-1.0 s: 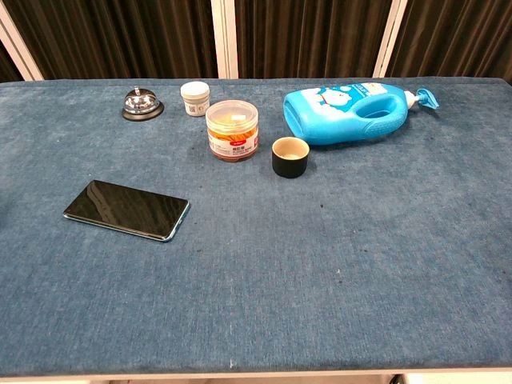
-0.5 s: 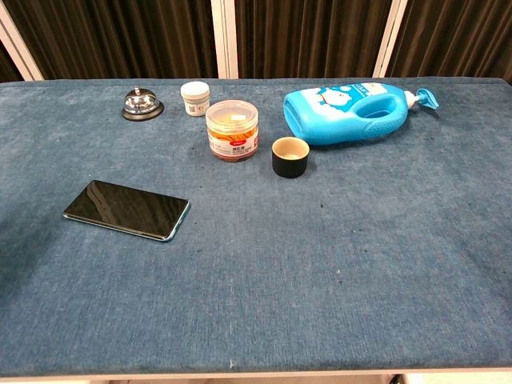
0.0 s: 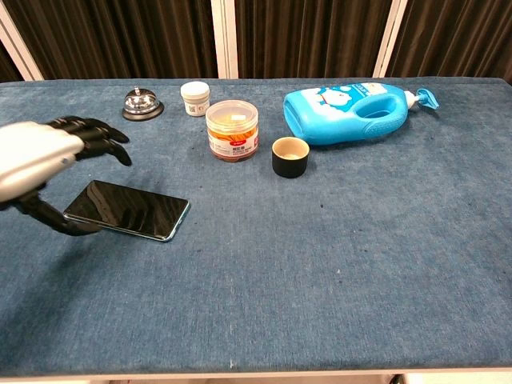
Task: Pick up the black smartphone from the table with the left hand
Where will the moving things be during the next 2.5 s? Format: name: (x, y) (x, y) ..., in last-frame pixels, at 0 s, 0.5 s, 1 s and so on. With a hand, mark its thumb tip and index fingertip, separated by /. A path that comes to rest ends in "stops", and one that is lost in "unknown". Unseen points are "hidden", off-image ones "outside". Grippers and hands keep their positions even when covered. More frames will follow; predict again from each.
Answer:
black smartphone: (127, 210) (127, 210) (128, 210) (128, 204) (119, 205) (138, 198)
left robot hand: (99, 229)/(130, 164) (115, 236)/(140, 184) (122, 233)/(142, 190) (119, 222)/(145, 191) (111, 203)/(136, 179) (122, 198)/(154, 163)

